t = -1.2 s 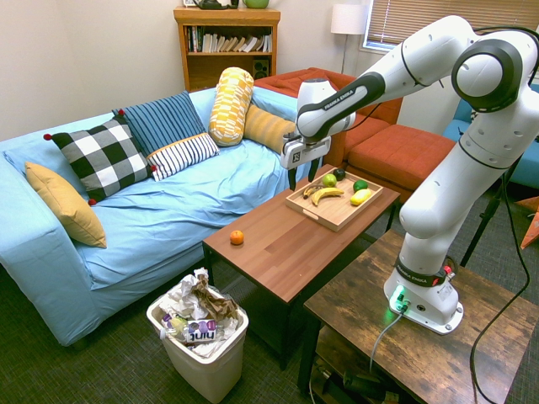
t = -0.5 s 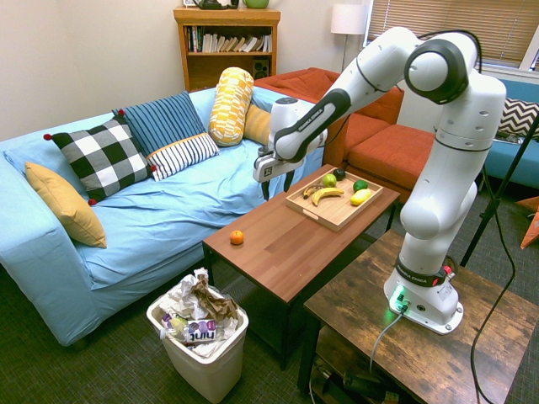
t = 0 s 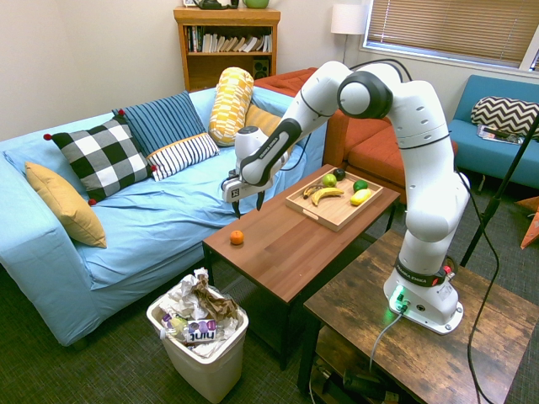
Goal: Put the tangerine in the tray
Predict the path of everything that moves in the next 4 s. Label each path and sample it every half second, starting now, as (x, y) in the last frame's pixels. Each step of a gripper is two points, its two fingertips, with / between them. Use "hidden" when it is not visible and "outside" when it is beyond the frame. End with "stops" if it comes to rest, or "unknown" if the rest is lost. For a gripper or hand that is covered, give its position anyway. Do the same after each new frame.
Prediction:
orange tangerine: (237, 237) (237, 237) (237, 237) (237, 235) (237, 232) (264, 185) (306, 165) (326, 180) (329, 199)
robot gripper: (239, 218)/(259, 210) (234, 229)/(253, 221) (228, 240)/(247, 232) (229, 238)/(244, 232) (232, 235)/(242, 230) (258, 186)/(269, 183) (301, 166)/(312, 163) (321, 181)/(331, 178) (324, 200)/(335, 197)

